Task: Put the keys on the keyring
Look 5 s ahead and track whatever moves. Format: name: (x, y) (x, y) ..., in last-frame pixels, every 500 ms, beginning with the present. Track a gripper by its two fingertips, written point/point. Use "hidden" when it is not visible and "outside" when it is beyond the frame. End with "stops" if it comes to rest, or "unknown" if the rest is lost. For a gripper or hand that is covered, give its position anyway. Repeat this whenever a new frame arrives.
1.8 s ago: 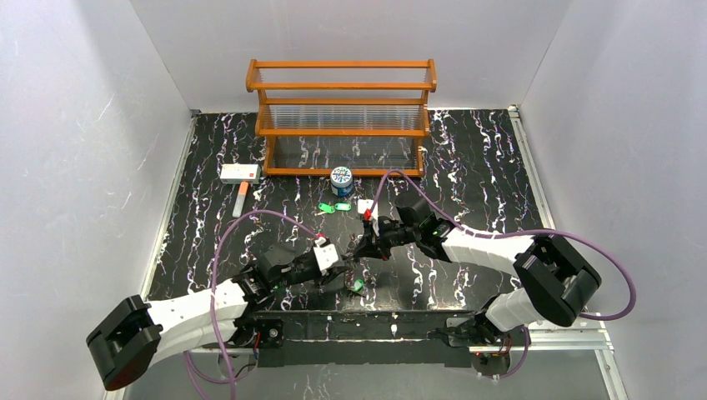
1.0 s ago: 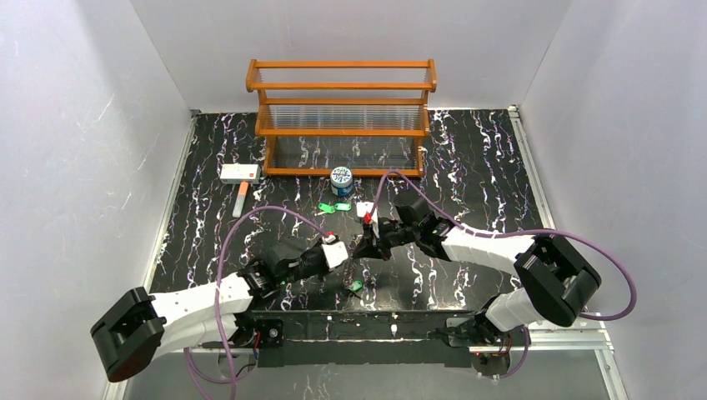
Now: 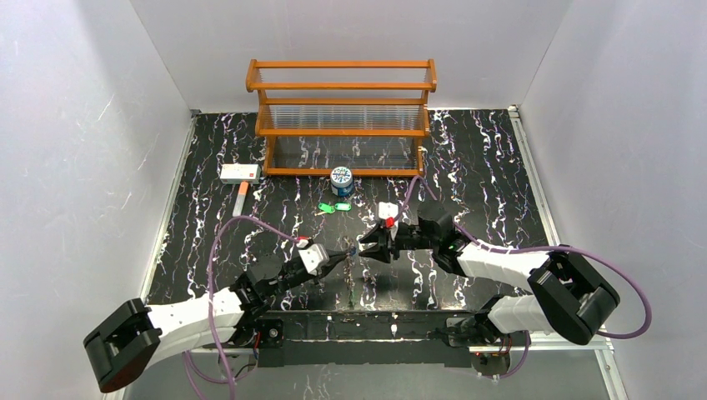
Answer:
metal keyring with tags: (350, 269) (349, 263) (350, 262) (353, 262) (361, 256) (370, 250) (371, 251) stops
robot's left gripper: (347, 253)/(348, 255) (346, 249)/(347, 251) (347, 250)/(348, 252) (342, 240)/(353, 261) (328, 203)/(357, 216) (311, 209)/(341, 214) (323, 208)/(342, 218) (328, 205)/(338, 212) (334, 206)/(338, 209) (334, 206)/(335, 207) (330, 205)/(332, 206)
robot's right gripper: (358, 253)/(359, 242) (353, 254)/(353, 248) (350, 253)/(349, 248) (350, 249)/(350, 249) (361, 238)/(361, 238) (378, 235)/(378, 235) (379, 238)/(379, 238) (378, 241)/(378, 241) stops

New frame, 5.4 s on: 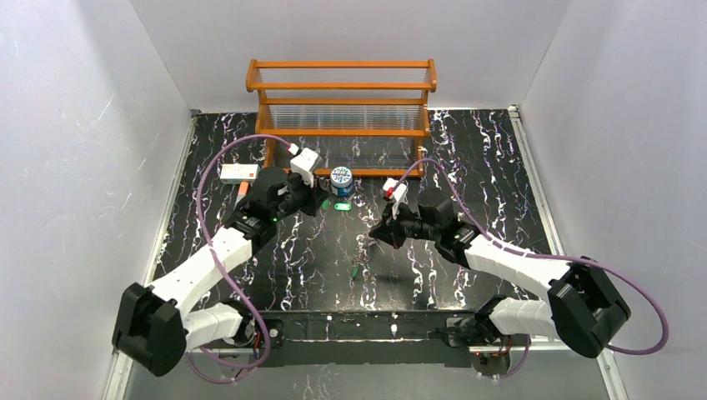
metal keyring with tags: (363, 248) (362, 243) (361, 251) (360, 256) (359, 259) stops
green-headed key: (325, 204) (332, 230) (350, 243) (354, 247) (355, 247) (356, 246) (356, 244) (356, 248) (358, 252) stops
robot's left gripper: (328, 192)/(330, 193) (335, 219)/(336, 221) (358, 243)/(359, 245) (359, 239)/(360, 241) (361, 240)/(362, 241) (357, 239)/(359, 240) (353, 238)/(355, 239) (351, 239)/(353, 241) (340, 228)/(350, 239) (347, 236)/(353, 250) (358, 249)/(359, 255)
robot's right gripper: (370, 233)/(370, 233) (366, 230)/(366, 230) (364, 235)/(364, 235) (362, 239)/(362, 239) (361, 244)/(361, 244) (360, 245)/(360, 245) (360, 246)/(360, 246) (359, 246)/(359, 246) (360, 242)/(360, 242) (362, 248)/(362, 248) (361, 253)/(361, 253)

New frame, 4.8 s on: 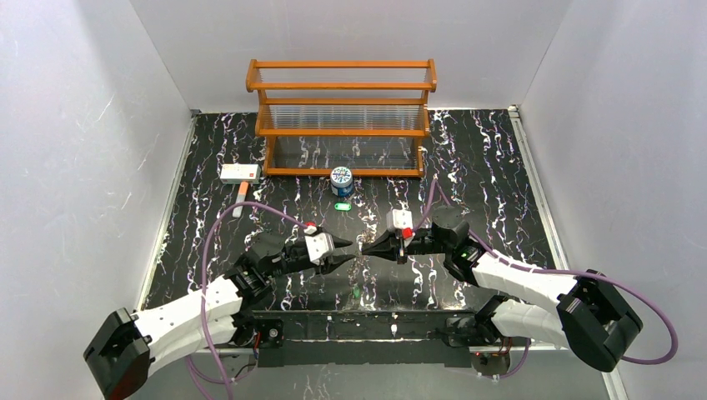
green-headed key: (360, 255) (358, 252) (357, 250) (351, 245) stops
robot's left gripper: (353, 244)/(356, 255) (359, 251)/(359, 254) (355, 244)/(355, 246) (349, 241)/(349, 243) stops
robot's right gripper: (361, 251)/(361, 251) (361, 252)/(361, 252) (362, 255)/(363, 234) (356, 238)/(357, 228) (349, 243)/(349, 232) (345, 241)/(345, 241) (346, 242)/(346, 240) (346, 243)/(346, 240) (346, 247)/(346, 234) (346, 245)/(347, 236) (346, 241)/(346, 241)

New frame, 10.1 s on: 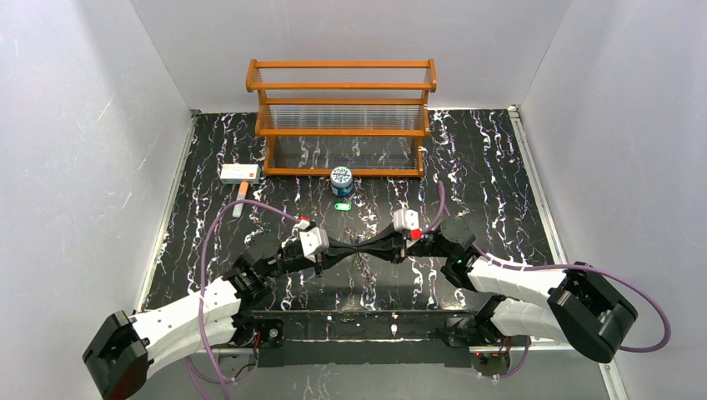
green-headed key: (356, 255) (348, 244) (341, 244) (341, 245) (345, 245) (351, 244) (353, 249) (353, 251) (354, 251) (351, 249) (344, 247)
robot's left gripper: (356, 247)/(357, 249) (349, 236)/(349, 238) (340, 237)/(341, 240) (345, 237)/(346, 239) (343, 239)/(344, 241) (338, 233)/(342, 243) (345, 240)/(348, 248) (350, 240)/(353, 246) (354, 245)/(355, 247) (354, 244)/(355, 246) (351, 235)/(352, 237)
robot's right gripper: (354, 247)/(354, 245) (354, 242)/(356, 229) (349, 243)/(350, 231) (343, 239)/(343, 233) (344, 237)/(344, 237) (352, 236)/(352, 236) (355, 240)/(355, 240) (355, 242)/(355, 242) (355, 241)/(355, 241) (356, 247)/(356, 235) (354, 238)/(354, 222)

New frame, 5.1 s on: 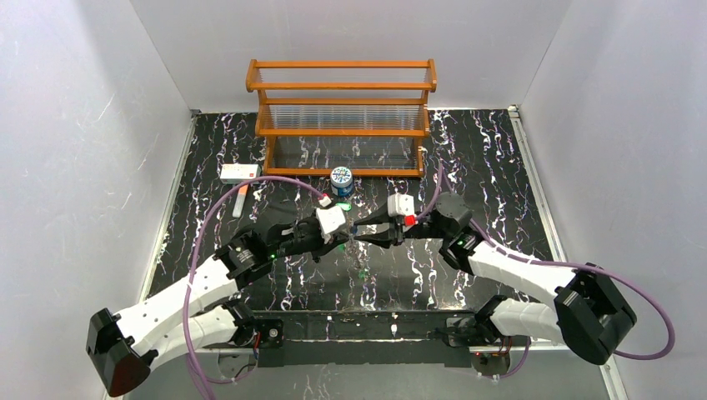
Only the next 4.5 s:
green-headed key: (342, 246) (337, 251) (338, 251) (341, 250) (350, 249) stops
robot's right gripper: (353, 236)/(353, 223) (349, 243)/(348, 229) (347, 241)/(346, 235) (346, 239)/(346, 239) (352, 242)/(352, 242) (355, 239)/(355, 239) (355, 240)/(355, 240) (356, 240)/(356, 240) (355, 243)/(355, 243) (354, 245)/(354, 245)

